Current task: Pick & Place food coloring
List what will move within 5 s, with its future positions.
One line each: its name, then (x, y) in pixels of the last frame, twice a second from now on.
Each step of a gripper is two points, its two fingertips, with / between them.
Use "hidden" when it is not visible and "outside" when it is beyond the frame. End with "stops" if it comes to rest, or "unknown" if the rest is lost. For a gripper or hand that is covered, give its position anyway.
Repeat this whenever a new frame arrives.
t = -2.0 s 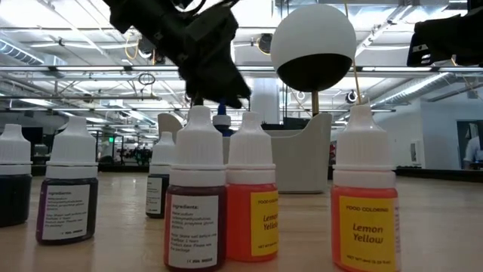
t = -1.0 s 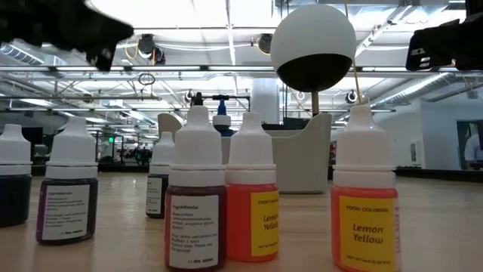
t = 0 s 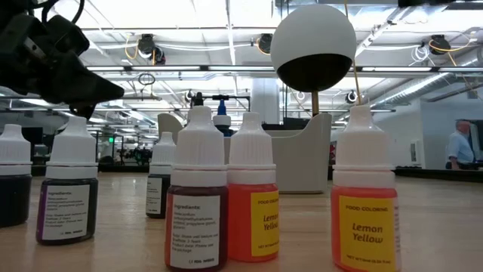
large green food coloring bottle: hidden hidden hidden hidden hidden hidden hidden hidden (301, 20) (241, 93) (229, 122)
robot's right gripper: outside outside outside outside outside outside outside outside outside (236, 66)/(234, 69) (223, 101)/(223, 102)

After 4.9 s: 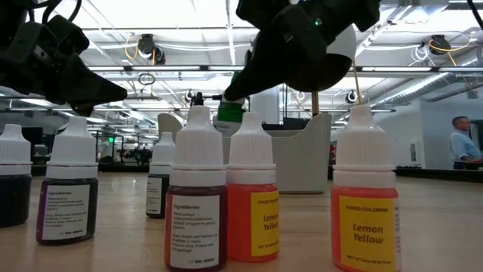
large green food coloring bottle: (229, 122) (228, 124) (226, 130) (224, 138) (222, 142) stops
robot's left gripper: (128, 94)/(127, 92) (128, 94)/(127, 92) (128, 94)/(127, 92) (128, 94)/(127, 92) (128, 94)/(127, 92) (127, 95)/(126, 93) (125, 90)/(123, 87) (124, 66)/(122, 63) (126, 67)/(124, 64) (125, 70)/(124, 68) (125, 71)/(124, 69)
robot's right gripper: (224, 99)/(223, 100) (225, 107)/(225, 108) (222, 115)/(222, 115) (217, 122)/(218, 121) (210, 109)/(212, 109) (274, 3)/(265, 15) (369, 10)/(367, 12) (390, 36)/(390, 36) (377, 31)/(358, 38) (353, 119)/(308, 117) (364, 150)/(323, 145)

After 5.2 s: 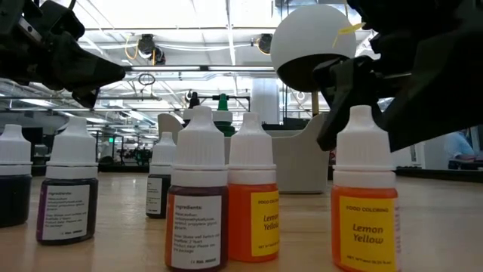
small orange food coloring bottle: hidden hidden hidden hidden hidden (335, 152) (283, 55) (248, 107) hidden hidden hidden
white plastic bin: (244, 156) (244, 156) (242, 156) (238, 156) (235, 156) (234, 156) (234, 156) (234, 156) (244, 156) stops
robot's left gripper: (125, 71)/(124, 69) (125, 71)/(123, 69) (125, 72)/(123, 70) (125, 72)/(123, 70) (125, 72)/(123, 70) (125, 72)/(123, 70) (125, 73)/(123, 70) (125, 73)/(123, 71) (125, 73)/(123, 71) (125, 73)/(123, 70) (130, 105)/(129, 103)
robot's right gripper: (361, 150)/(323, 146) (375, 146)/(332, 144) (357, 162)/(322, 156) (346, 164)/(313, 158) (353, 163)/(325, 159) (334, 144)/(323, 143) outside (238, 104)/(238, 104) (238, 148)/(238, 147) (234, 141)/(234, 140) (271, 80)/(268, 81)

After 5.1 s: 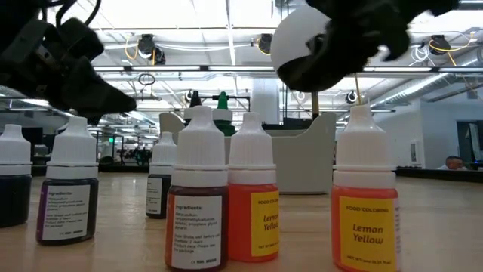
lemon yellow food coloring bottle: (365, 193) (365, 193) (365, 193) (365, 193) (365, 193) (365, 193) (365, 193) (360, 193) (353, 192) (352, 181) (320, 23)
robot's left gripper: (137, 104)/(135, 102) (152, 127)/(152, 127) (153, 126)/(152, 125) (155, 121)/(154, 120) stops
robot's right gripper: (291, 87)/(288, 87) (342, 96)/(342, 95) (355, 39)/(355, 39) outside (370, 28)/(338, 41) (407, 91)/(331, 107) (383, 135)/(317, 138) (373, 151)/(310, 149) (338, 205)/(290, 190) (325, 195)/(293, 186) (293, 12)/(284, 19)

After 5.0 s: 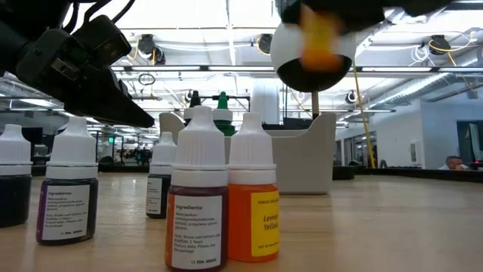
lemon yellow food coloring bottle: (320, 23) (255, 61) (260, 113) hidden hidden hidden hidden hidden hidden hidden hidden
robot's right gripper: (293, 12)/(284, 19) (240, 78)/(242, 78) (248, 116)/(249, 116) (242, 128)/(243, 128) (247, 140)/(248, 140) (244, 138)/(245, 138) (242, 136)/(243, 137) (241, 136)/(244, 137) (241, 136)/(244, 136) (292, 24)/(291, 25) (362, 38)/(362, 38)

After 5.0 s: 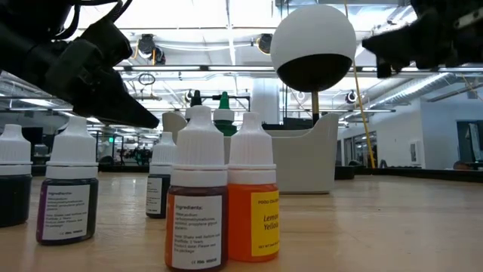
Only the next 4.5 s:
robot's left gripper: (159, 124)/(159, 123) (152, 80)/(152, 79) outside outside (45, 92)/outside (69, 92)/(14, 87) (33, 117)/outside (37, 142)/outside (36, 174)/outside (33, 179)/outside
robot's right gripper: (362, 38)/(362, 38) (368, 59)/(368, 59) (369, 58)/(369, 58) (369, 60)/(369, 60) (369, 63)/(369, 63) stops

